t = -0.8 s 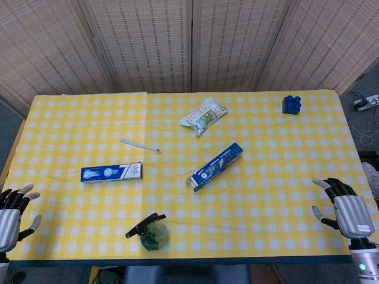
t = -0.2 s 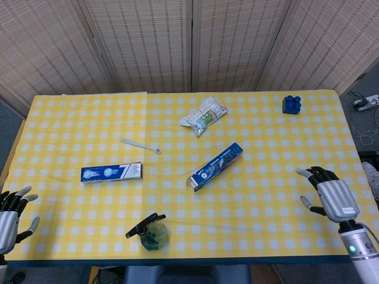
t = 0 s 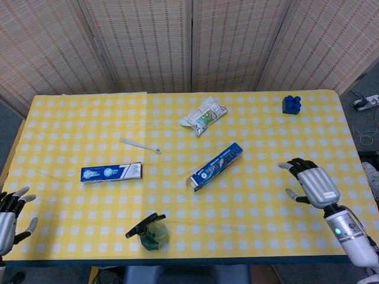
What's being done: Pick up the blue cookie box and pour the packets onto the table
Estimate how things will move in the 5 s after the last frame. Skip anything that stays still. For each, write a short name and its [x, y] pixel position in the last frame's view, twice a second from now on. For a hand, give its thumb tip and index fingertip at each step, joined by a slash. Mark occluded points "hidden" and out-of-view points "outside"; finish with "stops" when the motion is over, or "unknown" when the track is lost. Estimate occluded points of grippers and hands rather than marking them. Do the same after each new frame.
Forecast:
blue cookie box: [216, 167] [216, 167] [216, 167] [216, 167] [215, 170] [218, 169] [227, 163] [238, 144] [249, 142] [259, 144] [263, 142]
blue cookie packet: hidden hidden hidden hidden hidden hidden [218, 180] [214, 174] stops
left robot hand: [36, 218]/[28, 188] [34, 220]/[26, 189] [32, 222]/[24, 191] [31, 223]/[22, 193] [34, 223]/[26, 193] [36, 223]/[29, 193] stops
right robot hand: [287, 189]/[278, 164] [262, 170]/[249, 149] [247, 164]/[235, 140] [237, 163]/[226, 140] [237, 165]/[229, 145] [242, 160]/[232, 142] [246, 149]/[236, 132] [259, 130]/[250, 113] [268, 129]/[259, 111] [274, 131]/[266, 114] [278, 130]/[270, 113]

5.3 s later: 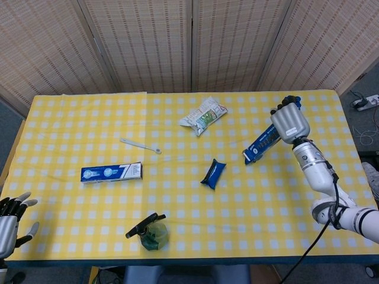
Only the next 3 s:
blue cookie box: [266, 140] [261, 118] [244, 125] [209, 139] [210, 148] [226, 156] [226, 156]
blue cookie packet: [255, 151] [239, 141] [232, 137] stops
right robot hand: [280, 128]/[272, 111] [278, 117]/[269, 92] [252, 127]/[245, 101] [222, 138]/[225, 115] [224, 146]/[223, 117] [252, 155]/[252, 114] [276, 163]/[274, 130]

